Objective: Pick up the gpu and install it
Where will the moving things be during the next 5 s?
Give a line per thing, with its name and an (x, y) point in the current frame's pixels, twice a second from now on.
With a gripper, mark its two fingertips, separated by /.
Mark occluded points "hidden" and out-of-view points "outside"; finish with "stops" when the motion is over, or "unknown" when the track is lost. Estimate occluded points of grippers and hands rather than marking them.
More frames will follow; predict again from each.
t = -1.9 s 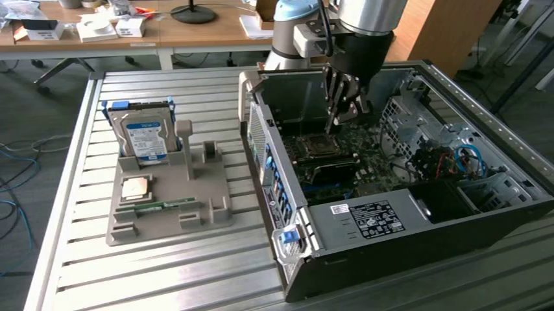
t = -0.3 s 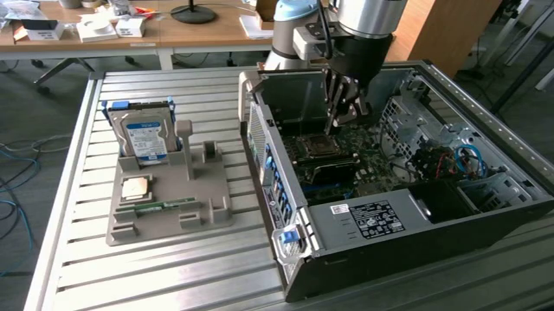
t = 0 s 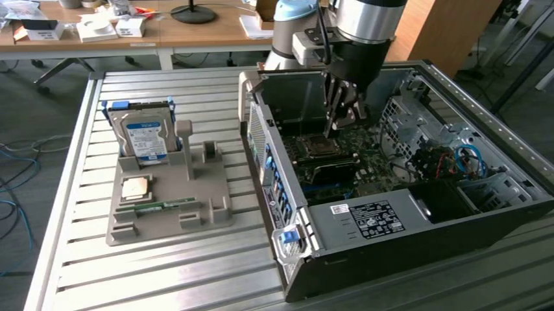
gripper: (332, 134)/(332, 134) (331, 137)/(331, 137) (331, 138)/(331, 138) (330, 139)/(331, 139) (330, 140)/(331, 140) (330, 140)/(331, 141) (330, 141)/(330, 141) stops

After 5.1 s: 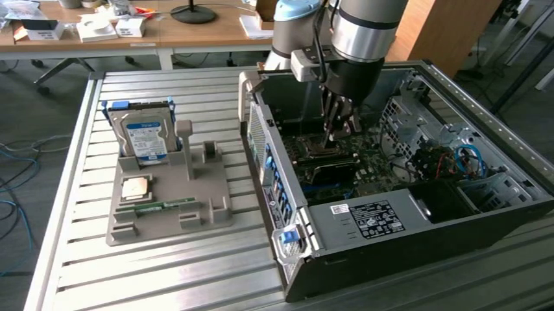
gripper: (329, 145)/(329, 145) (329, 145)/(329, 145) (329, 146)/(329, 147) (328, 149)/(328, 149) (327, 152)/(327, 152) (326, 152)/(327, 153) (325, 152)/(326, 153) (324, 155)/(324, 155) stops

